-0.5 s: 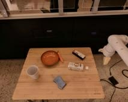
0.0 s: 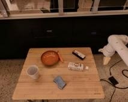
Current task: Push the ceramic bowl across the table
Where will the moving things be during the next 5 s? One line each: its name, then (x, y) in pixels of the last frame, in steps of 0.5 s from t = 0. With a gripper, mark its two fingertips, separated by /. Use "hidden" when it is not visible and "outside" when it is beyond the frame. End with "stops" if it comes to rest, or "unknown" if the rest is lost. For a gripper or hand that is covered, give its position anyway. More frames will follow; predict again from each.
robot's right gripper: (104, 65)/(99, 53) (104, 65)/(99, 53) (104, 65)/(99, 53) (100, 62)/(95, 51) (97, 61)/(92, 50) (93, 59)/(88, 48) (89, 57)/(83, 47) (85, 57)/(79, 46) (82, 56)/(76, 46) (78, 55)/(72, 45) (73, 55)/(67, 45)

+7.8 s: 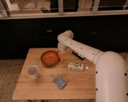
robot's right gripper: (60, 54)/(60, 53) (60, 54)/(59, 54) (60, 55)/(59, 54) (59, 55)/(58, 55) (55, 60)/(55, 59) (54, 62)/(53, 62) (53, 63)/(52, 63) (52, 64)/(52, 63) (54, 63)/(53, 63) stops

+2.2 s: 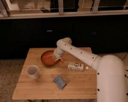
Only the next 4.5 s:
robot's right gripper: (54, 61)/(54, 60) (53, 63)/(53, 62) (52, 64)/(52, 63) (53, 63)/(53, 63) (54, 63)/(53, 63) (54, 63)/(54, 62) (55, 63)/(55, 62) (56, 63)/(55, 62) (55, 63)/(54, 62) (52, 64)/(52, 63)

